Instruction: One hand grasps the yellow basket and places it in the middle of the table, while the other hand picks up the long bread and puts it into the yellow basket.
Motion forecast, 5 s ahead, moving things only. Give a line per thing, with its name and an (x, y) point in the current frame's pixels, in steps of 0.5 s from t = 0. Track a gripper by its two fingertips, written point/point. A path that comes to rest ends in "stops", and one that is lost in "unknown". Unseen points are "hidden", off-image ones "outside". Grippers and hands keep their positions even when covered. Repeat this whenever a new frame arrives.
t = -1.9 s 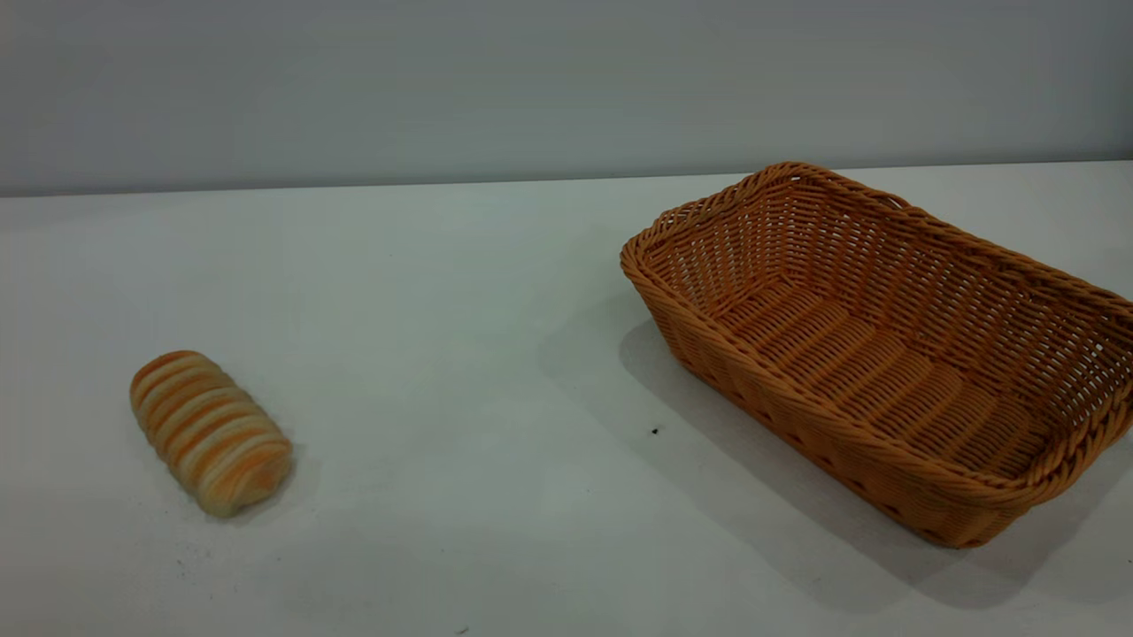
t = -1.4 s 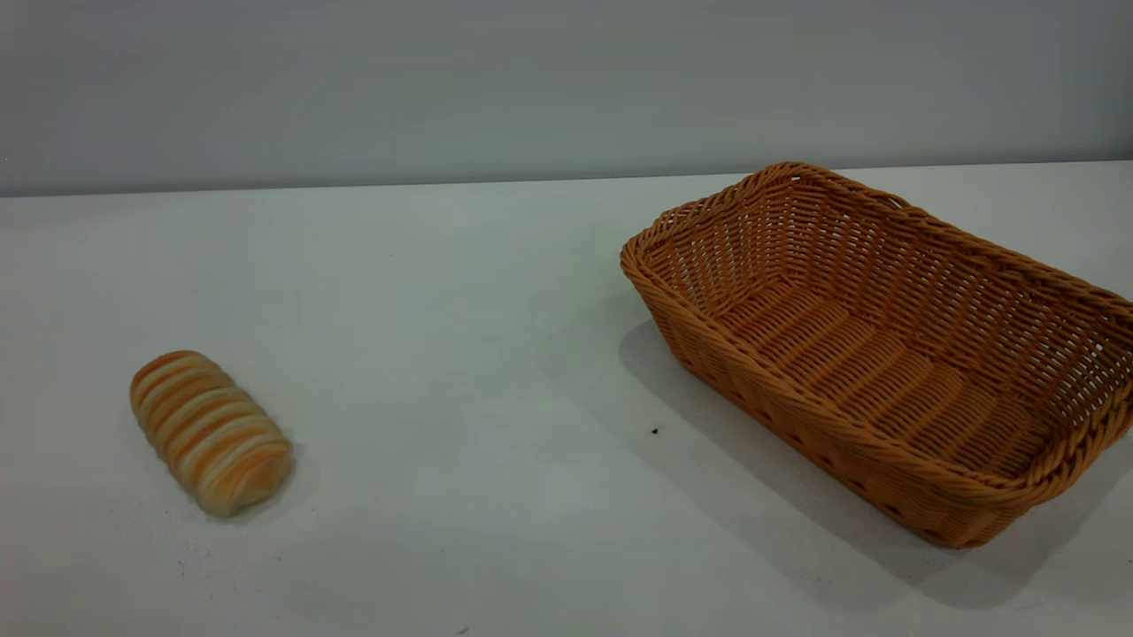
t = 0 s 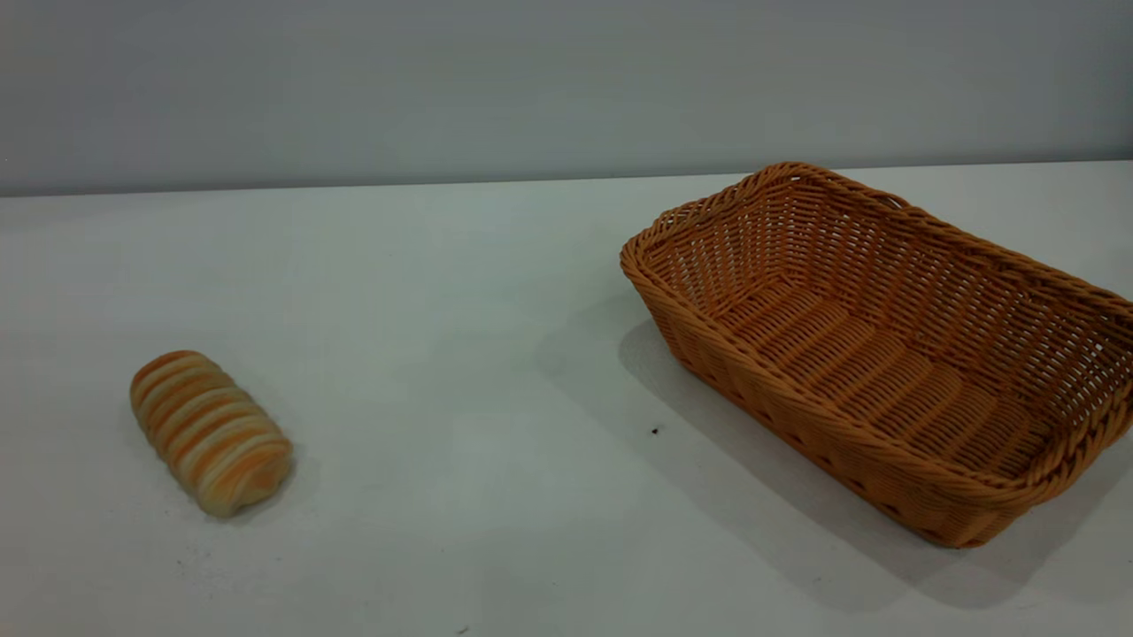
yellow-brown wicker basket: (890, 354) (890, 354) (890, 354) (890, 354) (833, 345) (773, 335) (697, 358) (616, 394) (534, 429) stops
robot's left gripper: outside outside outside outside outside outside outside outside outside/(31, 203) (92, 353)/(175, 339) (170, 367)/(244, 344)
robot's right gripper: outside outside (1087, 305)/outside (1062, 382)/outside (1041, 466)/(1099, 487) (1011, 388)/(1019, 390) (817, 388)/(824, 390) (731, 422)/(770, 431) (757, 298)/(838, 285) (821, 169)/(901, 154) (914, 101)/(997, 91)

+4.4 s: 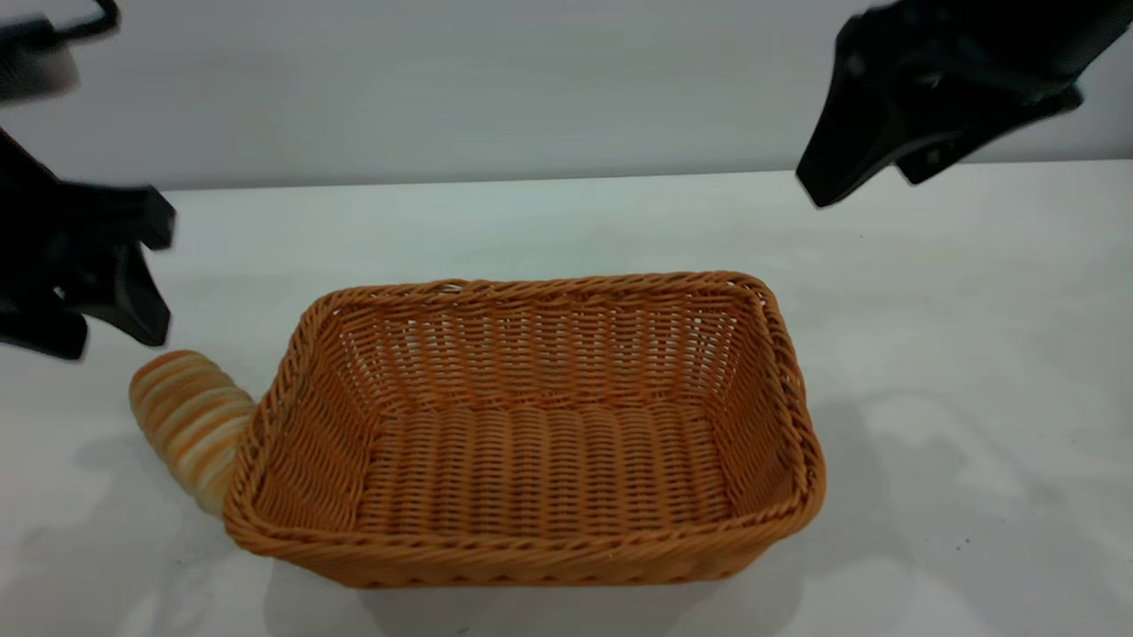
long striped bread: (211, 434) (211, 434) (211, 437) (207, 406) (204, 375) (326, 249) (494, 306) (500, 358) (503, 380) stops
robot's left gripper: (81, 341)/(166, 327) (164, 364)/(239, 342) (137, 407)/(212, 382) (172, 441)/(222, 424) (186, 368)/(194, 366) (294, 235)/(302, 233) (474, 306)/(482, 308) (455, 296)/(531, 321) (324, 119)/(392, 158) outside outside
robot's right gripper: (814, 180)/(893, 164) (900, 111)/(982, 100) outside outside outside outside outside outside outside outside outside

